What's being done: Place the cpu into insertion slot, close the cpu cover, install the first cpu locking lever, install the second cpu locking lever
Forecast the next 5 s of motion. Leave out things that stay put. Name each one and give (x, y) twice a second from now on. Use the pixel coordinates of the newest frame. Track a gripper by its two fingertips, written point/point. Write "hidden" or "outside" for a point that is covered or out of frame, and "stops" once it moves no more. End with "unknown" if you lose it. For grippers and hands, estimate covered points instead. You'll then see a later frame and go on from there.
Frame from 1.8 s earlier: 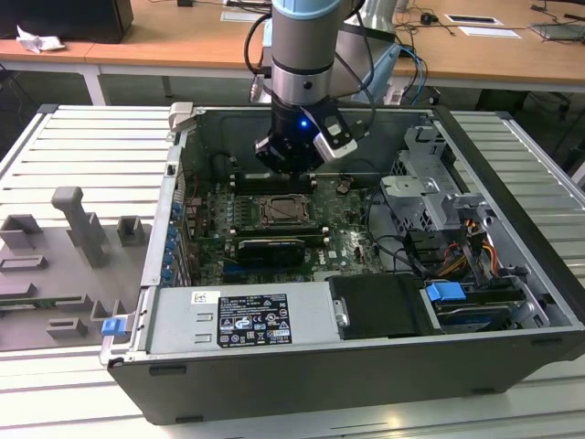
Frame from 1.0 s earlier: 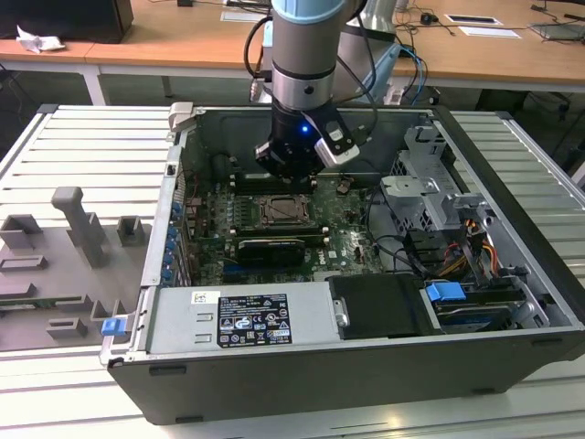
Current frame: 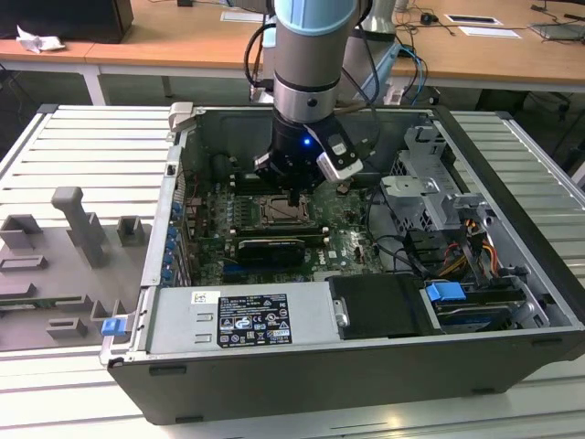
gripper: (293, 205)/(292, 206) (294, 213)/(293, 213) (284, 216)/(284, 216) (276, 220)/(276, 220) (270, 224)/(270, 224) (270, 228)/(269, 228) (266, 228)/(266, 228) (262, 227)/(261, 227) stops

